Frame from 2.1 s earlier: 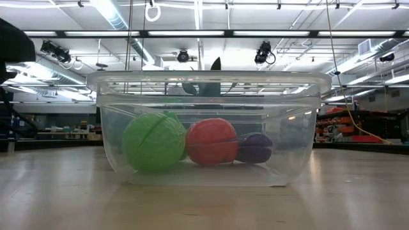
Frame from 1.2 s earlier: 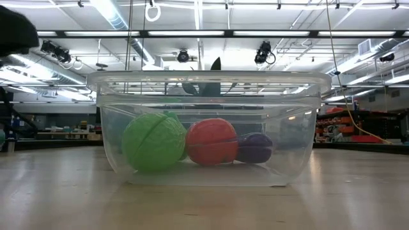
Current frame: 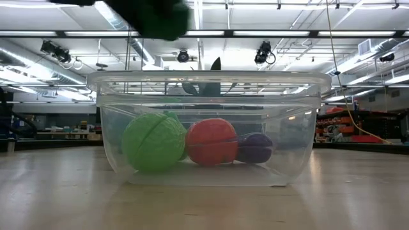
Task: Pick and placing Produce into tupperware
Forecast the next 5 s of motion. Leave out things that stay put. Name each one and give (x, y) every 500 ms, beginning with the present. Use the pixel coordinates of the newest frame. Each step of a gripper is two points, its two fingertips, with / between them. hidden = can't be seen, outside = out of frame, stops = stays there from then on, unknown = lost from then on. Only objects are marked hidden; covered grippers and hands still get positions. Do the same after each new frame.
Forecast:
dark green toy bell pepper: (161, 13) (198, 22) (201, 65) (219, 96) (219, 127) (222, 146) stops
robot's left gripper: (146, 36)/(168, 18) (184, 45)/(204, 27) (184, 85)/(206, 71) (193, 96)/(217, 81) (194, 95)/(219, 80) (181, 74)/(204, 59) (173, 13)/outside (103, 30)/(116, 20) (90, 35)/(102, 26) (85, 25)/(92, 21) (76, 15)/(81, 11)
robot's right gripper: outside outside outside outside outside outside outside outside outside (341, 11)/(370, 31) (248, 43)/(277, 59)

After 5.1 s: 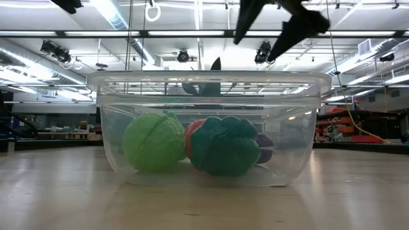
robot's left gripper: (74, 14)/(79, 9) (80, 16)/(85, 11) (125, 21)/(130, 17) (183, 63)/(189, 60) (189, 105)/(200, 107) (194, 103)/(207, 107) (191, 123)/(204, 133) (190, 122)/(202, 134) (189, 122)/(202, 134) (189, 123)/(202, 134) (187, 120)/(201, 133)
robot's right gripper: (238, 44)/(266, 60) (233, 44)/(261, 60) (274, 53)/(303, 64) (407, 25)/outside outside outside outside outside outside outside outside

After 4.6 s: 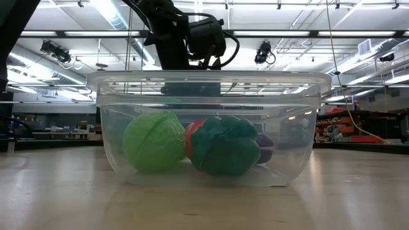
robot's left gripper: (188, 123)/(202, 134) (186, 120)/(201, 133) (183, 132)/(199, 145) (188, 132)/(205, 144) (188, 132)/(204, 144) (190, 132)/(206, 143) (193, 133)/(209, 143) (193, 138)/(210, 148) (195, 139)/(212, 150) (196, 140)/(213, 150) (195, 143)/(212, 152)

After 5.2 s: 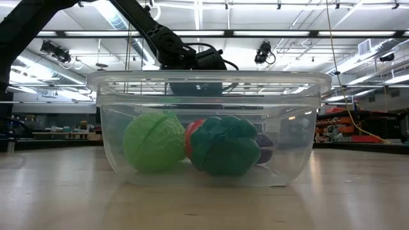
yellow toy lemon: hidden hidden hidden hidden hidden hidden hidden (226, 83) (224, 57) (222, 30) (219, 77)
robot's left gripper: (195, 144)/(212, 153) (195, 148)/(212, 154) (198, 149)/(210, 154) (198, 150)/(208, 154) (203, 147)/(211, 151) (213, 136)/(222, 140) (226, 123)/(235, 126) (238, 93)/(245, 92) (232, 62)/(238, 47) (221, 54)/(226, 31) (220, 95)/(229, 83)

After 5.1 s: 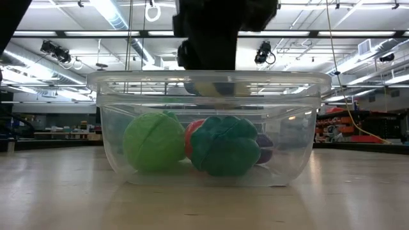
dark green toy bell pepper: (225, 146) (225, 146) (225, 146) (220, 145) (206, 144) (195, 141) stops
yellow toy lemon: (219, 87) (227, 94) (236, 88) (237, 99) (239, 127) (241, 145) stops
clear plastic container: (209, 127) (209, 127) (209, 127) (202, 127) (192, 127) stops
light green toy cabbage: (154, 142) (154, 142) (154, 142) (149, 142) (140, 142) stops
red toy tomato: (210, 142) (210, 142) (210, 142) (203, 140) (194, 137) hidden hidden hidden hidden hidden hidden
purple toy eggplant: (254, 148) (253, 148) (252, 148) (246, 148) (237, 148) hidden hidden hidden hidden hidden hidden
robot's left gripper: (218, 105)/(228, 96) (210, 116)/(227, 107) (226, 110)/(251, 93) (226, 121)/(250, 108) (227, 133)/(258, 122) (251, 88)/(283, 63) (232, 56)/(243, 43) outside outside outside (126, 7)/(126, 6)
robot's right gripper: outside outside outside outside outside outside outside outside outside outside (330, 17)/(363, 40)

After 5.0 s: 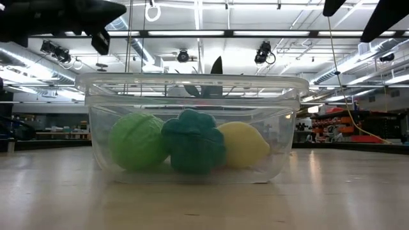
robot's left gripper: (126, 7)/(126, 6) (123, 23)/(123, 23) (117, 23)/(117, 22) (112, 19)/(111, 18) (107, 25)/(106, 24) (102, 19)/(102, 19) (103, 47)/(103, 47) (101, 56)/(100, 55) (102, 53)/(99, 48) stops
robot's right gripper: (330, 17)/(363, 40) (335, 19)/(367, 42) (338, 17)/(372, 41) (337, 14)/(373, 40) (337, 14)/(373, 40) (337, 13)/(375, 40) (341, 13)/(379, 39) (338, 12)/(367, 37) (275, 22)/(276, 22) (285, 41)/(285, 41) outside

